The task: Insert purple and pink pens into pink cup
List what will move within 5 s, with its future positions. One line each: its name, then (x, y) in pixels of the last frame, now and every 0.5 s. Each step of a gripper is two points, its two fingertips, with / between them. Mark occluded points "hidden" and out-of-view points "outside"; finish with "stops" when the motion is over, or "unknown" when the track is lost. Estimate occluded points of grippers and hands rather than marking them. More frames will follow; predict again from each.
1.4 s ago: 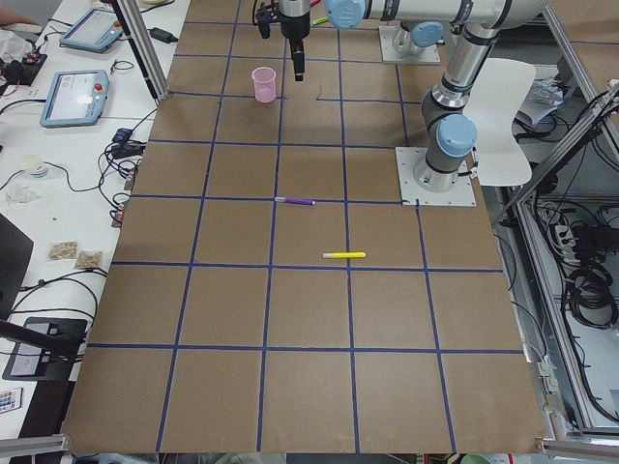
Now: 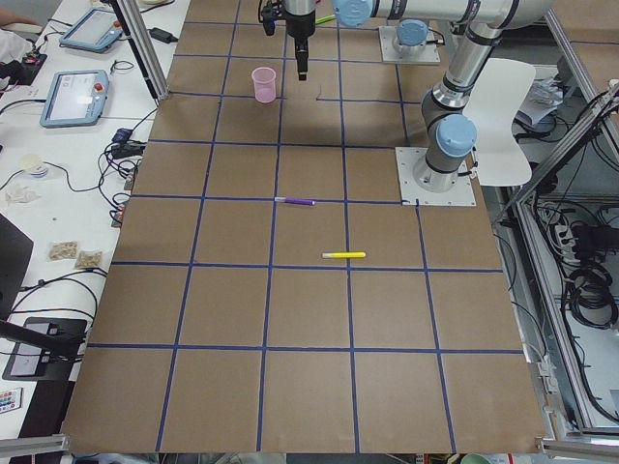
pink pen: (311, 5) hidden hidden hidden hidden hidden hidden hidden (264, 10) (266, 46) (271, 60)
robot's left gripper: (303, 80)/(302, 60) (304, 78)/(303, 58) (305, 76)/(304, 56) (305, 80)/(304, 60) (302, 80)/(302, 61) (301, 81)/(301, 61) (300, 95)/(302, 75) (293, 141)/(301, 122) (301, 182)/(309, 159) (302, 204)/(308, 181) (302, 211)/(308, 188)
robot's right gripper: outside outside outside outside (321, 0)/outside (318, 0)/outside outside outside (281, 2)/(279, 1) (278, 41)/(276, 39) (282, 53)/(279, 50)

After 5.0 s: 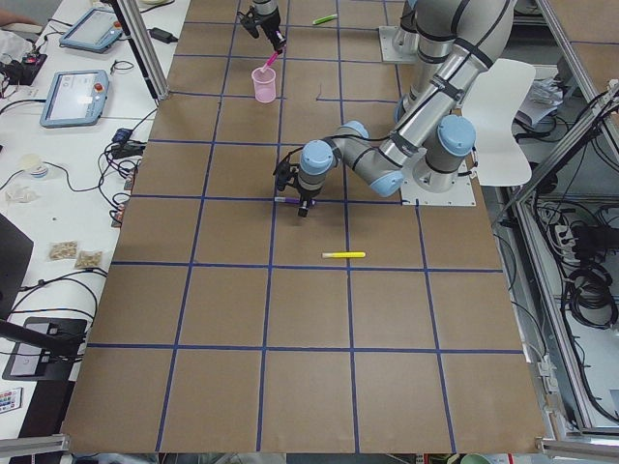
purple pen: (295, 201) (295, 201) (295, 201) (291, 192) (283, 174) (274, 155) (268, 134) (264, 111) (263, 94) (265, 84) (268, 77)
pink pen: (271, 60) (269, 68) (268, 77) (267, 81) hidden hidden hidden hidden hidden hidden (267, 81)
robot's left gripper: (302, 211)/(308, 188) (303, 211)/(307, 192) (302, 205)/(305, 191) (302, 204)/(305, 194) (300, 202)/(301, 198) (289, 181)/(289, 177) (277, 133)/(278, 130) (270, 112)/(273, 111) (267, 99)/(270, 98) (266, 87)/(270, 87) (269, 83)/(273, 84)
robot's right gripper: (282, 53)/(279, 50) (279, 60)/(276, 57) (275, 49)/(264, 36) outside outside outside stops

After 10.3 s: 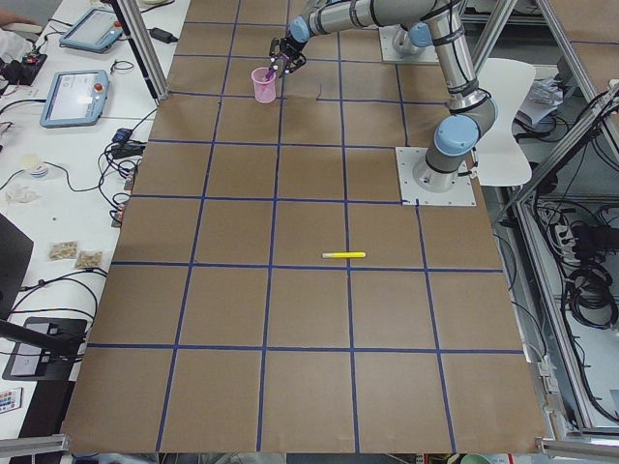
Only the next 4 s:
robot's left gripper: (270, 69)/(281, 78) (269, 67)/(281, 77) (269, 73)/(283, 81) (270, 85)/(286, 92) (273, 112)/(289, 110) (265, 92)/(276, 79) (275, 73)/(281, 54) (275, 67)/(279, 49) (278, 62)/(280, 43)

